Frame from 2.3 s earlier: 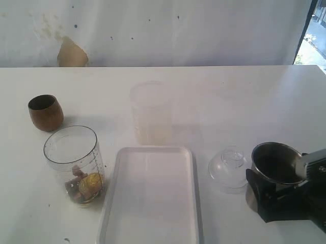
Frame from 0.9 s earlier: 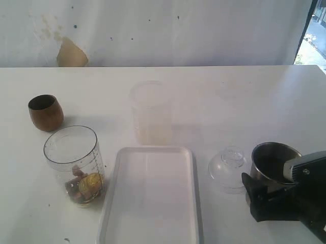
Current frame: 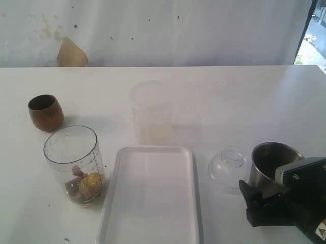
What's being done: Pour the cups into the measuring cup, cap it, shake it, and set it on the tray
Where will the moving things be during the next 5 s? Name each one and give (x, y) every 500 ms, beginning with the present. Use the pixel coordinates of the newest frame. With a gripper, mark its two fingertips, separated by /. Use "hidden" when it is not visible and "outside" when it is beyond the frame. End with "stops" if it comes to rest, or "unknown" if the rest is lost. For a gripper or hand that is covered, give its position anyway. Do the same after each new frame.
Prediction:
steel cup: (273, 177) (271, 175) (267, 169) (265, 167) (265, 167) (264, 164) (264, 161) (260, 154) (241, 115) (201, 85) (158, 77)
clear domed lid: (229, 169) (228, 169) (225, 166) (224, 165) (224, 165) (223, 164) (221, 163) stops
robot's right gripper: (243, 184)/(292, 170) (240, 181)/(287, 167) (237, 175)/(284, 163) (238, 172)/(285, 161) (238, 169)/(285, 161) (234, 159)/(281, 154) (239, 159)/(273, 155) (236, 152)/(271, 146) (214, 120)/(248, 107) (175, 80)/(207, 68) (127, 83)/(159, 68)

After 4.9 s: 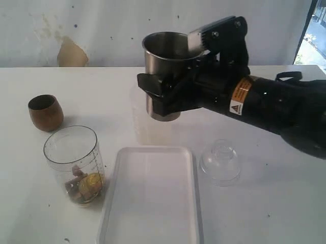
steel cup: (168, 75) (119, 86) (106, 97) (107, 96) (107, 96) (107, 96) (105, 97) (104, 98) stops
robot's right gripper: (139, 79)/(171, 65) (95, 93)/(126, 76) (85, 108)/(114, 86) (94, 114)/(120, 91) (90, 110)/(116, 86) (92, 112)/(114, 84) (89, 117)/(107, 84) (91, 117)/(106, 83) (92, 118)/(105, 82) (93, 119)/(103, 81) (95, 119)/(102, 81)

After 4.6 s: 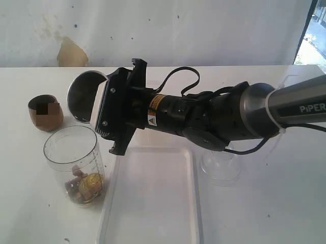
steel cup: (103, 99) (103, 100) (103, 100) (103, 101) (103, 101) (103, 101) (103, 101) (103, 101) (103, 100) (103, 96) (136, 82)
robot's right gripper: (93, 119)/(103, 81) (95, 119)/(102, 81) (96, 119)/(101, 81) (97, 119)/(100, 81) (97, 119)/(99, 80) (98, 118)/(97, 80) (99, 117)/(96, 79) (100, 116)/(96, 79) (100, 114)/(97, 77) (95, 114)/(103, 76) (83, 89)/(112, 65)

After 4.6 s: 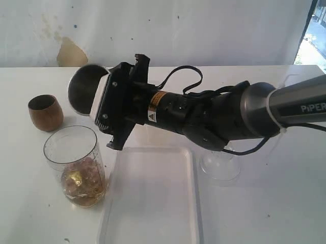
steel cup: (103, 95) (144, 78) (185, 62) (226, 45) (218, 79) (212, 99) (209, 102) stops
robot's right gripper: (93, 113)/(105, 77) (86, 80)/(117, 58) (162, 28)/(196, 18) (206, 44)/(235, 38) (199, 90)/(223, 83) (196, 102)/(218, 93) (192, 104)/(214, 95) (192, 105)/(213, 96) (189, 106)/(215, 93) stops

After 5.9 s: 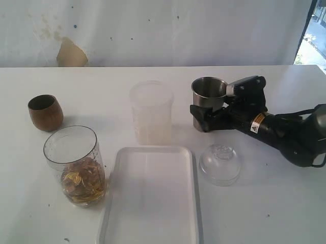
robot's right gripper: (193, 109)/(223, 97) (197, 112)/(229, 98) (205, 111)/(240, 95) (213, 88)/(252, 80) (255, 58)/(308, 55) (257, 55)/(310, 52) (256, 55)/(311, 51) (256, 55)/(310, 51) (256, 55)/(311, 51) (284, 87)/outside (304, 132)/(319, 134)

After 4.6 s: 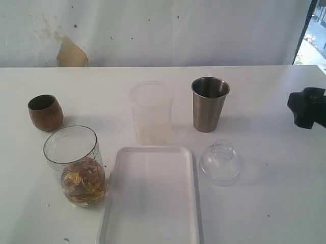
clear domed lid: (220, 163) (220, 163) (220, 163) (220, 163) (220, 163) (220, 163) (223, 166) (227, 137) (159, 120) (102, 126) (80, 128)
robot's right gripper: (291, 98)/outside (300, 147)/(315, 147) (247, 151)/(282, 150) (209, 142)/(239, 134) (213, 154)/(241, 145) (211, 153)/(235, 145) (219, 157)/(238, 150) (224, 132)/(245, 125) (156, 105)/(181, 100) (94, 110)/(123, 106) (71, 112)/(99, 107)

